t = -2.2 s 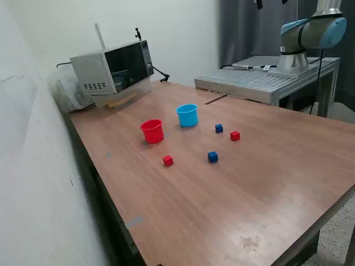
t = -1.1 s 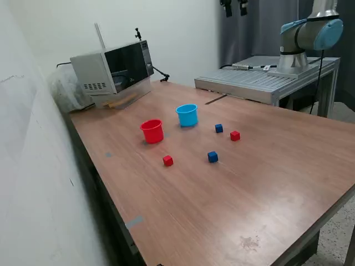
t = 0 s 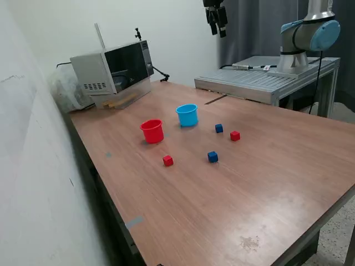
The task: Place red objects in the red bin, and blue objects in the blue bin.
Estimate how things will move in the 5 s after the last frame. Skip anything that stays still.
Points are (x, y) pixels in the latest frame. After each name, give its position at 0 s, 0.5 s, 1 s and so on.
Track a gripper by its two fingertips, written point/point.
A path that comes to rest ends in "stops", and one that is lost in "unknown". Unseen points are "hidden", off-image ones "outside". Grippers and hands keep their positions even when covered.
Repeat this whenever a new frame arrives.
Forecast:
gripper: (216, 34)/(223, 36) (208, 36)/(219, 38) (198, 52)/(208, 55) (211, 77)/(220, 82) (224, 78)/(233, 83) (224, 79)/(231, 84) (224, 80)/(231, 85) (218, 99)/(224, 106) (217, 104)/(222, 111) (219, 108)/(225, 116) (219, 115)/(224, 123)

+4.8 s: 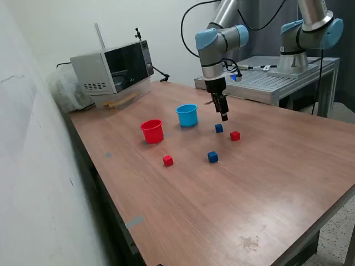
blue cube: (219, 129) (219, 129) (219, 129) (219, 129) (219, 128) (215, 117) (207, 104) (193, 98) (187, 99) (185, 99) hidden
gripper: (219, 112)/(225, 120) (219, 118)/(224, 127) (216, 119)/(222, 128) (217, 124)/(219, 127) (217, 126)/(217, 126) (214, 118)/(214, 118) (206, 98)/(206, 98) (190, 94)/(190, 94) (185, 97)/(185, 97) (184, 97)/(184, 97) (182, 94)/(183, 97)

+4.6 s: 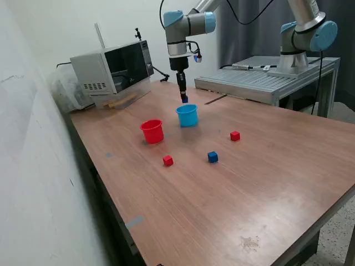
gripper: (184, 97)/(184, 97) (182, 91)/(183, 97) (183, 69)/(187, 73) (206, 42)/(219, 43) (242, 38)/(267, 36) (247, 97)/(268, 105) (231, 123)/(246, 137) (215, 132)/(225, 147) (214, 139)/(223, 154) (211, 143)/(221, 158) (206, 145)/(214, 160)

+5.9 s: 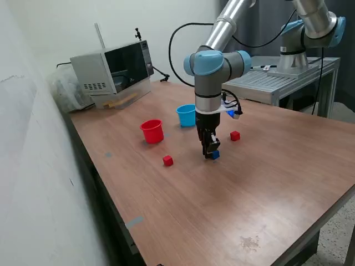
gripper: (208, 155)/(208, 155) (208, 155)/(208, 155) (203, 145)/(214, 159) (203, 145)/(216, 159) (206, 144)/(222, 156) (210, 143)/(227, 153) (211, 144)/(230, 154) (209, 145)/(228, 154) (208, 145)/(227, 154) (214, 151)/(221, 154) (217, 154)/(217, 154)

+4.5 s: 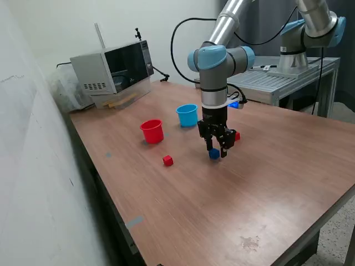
blue cube: (214, 154) (215, 152) (206, 136) (183, 96) (182, 91) (185, 91) (188, 92) hidden hidden hidden hidden
gripper: (214, 151)/(221, 154) (217, 154)/(217, 154) (208, 135)/(208, 135) (180, 93)/(180, 93) (183, 90)/(183, 90) (190, 92)/(190, 92) (189, 92)/(189, 92) (188, 92)/(188, 92) (184, 88)/(190, 91) (184, 81)/(195, 85) (197, 65)/(216, 67)

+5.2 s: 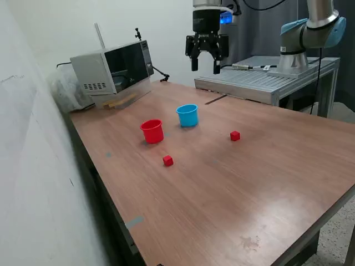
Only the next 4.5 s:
red cube: (168, 161) (168, 161) (168, 161) (168, 161) (168, 161) (168, 161) (168, 161) (167, 160) (165, 156) (161, 141)
gripper: (196, 71)/(216, 73) (189, 119)/(204, 129) (174, 132)/(185, 144) (166, 139)/(176, 152) (166, 143)/(176, 156) (166, 148)/(176, 160) (162, 149)/(172, 162) (159, 150)/(168, 162) (165, 160)/(165, 160) (162, 148)/(162, 148)

